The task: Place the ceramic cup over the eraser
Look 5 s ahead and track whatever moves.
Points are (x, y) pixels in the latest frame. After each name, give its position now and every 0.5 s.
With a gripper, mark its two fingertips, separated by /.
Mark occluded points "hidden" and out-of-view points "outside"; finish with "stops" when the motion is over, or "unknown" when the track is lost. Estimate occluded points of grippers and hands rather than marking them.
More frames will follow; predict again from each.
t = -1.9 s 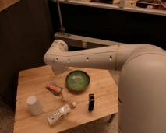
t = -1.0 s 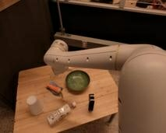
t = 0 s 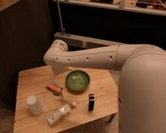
robot's right gripper: (69, 70)/(52, 79) (69, 69)/(52, 78) (68, 64)/(51, 71) (67, 64)/(50, 72) (57, 73)/(40, 83) (48, 83)/(31, 96) (43, 90)/(28, 105) (37, 93)/(22, 110) (37, 95)/(23, 111) (39, 94)/(25, 111) (38, 95)/(25, 112)

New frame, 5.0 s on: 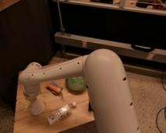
white ceramic cup: (35, 105) (36, 105) (36, 99) (49, 90) (64, 79) (76, 82) (87, 89) (98, 96) (91, 96) (92, 97) (91, 96)
robot's right gripper: (38, 95)/(25, 112) (36, 100)/(29, 108) (34, 98)/(33, 99) (38, 83)/(37, 84) (62, 73)/(61, 74) (87, 76)/(86, 77) (104, 86)/(103, 87) (98, 91)/(97, 91) (91, 92)/(90, 93) (92, 93)/(91, 93) (90, 93)/(89, 93)

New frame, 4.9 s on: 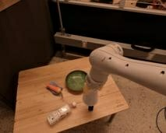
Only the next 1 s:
robot's right gripper: (90, 92)/(89, 93) (93, 92)/(87, 95) (98, 89)/(81, 97)

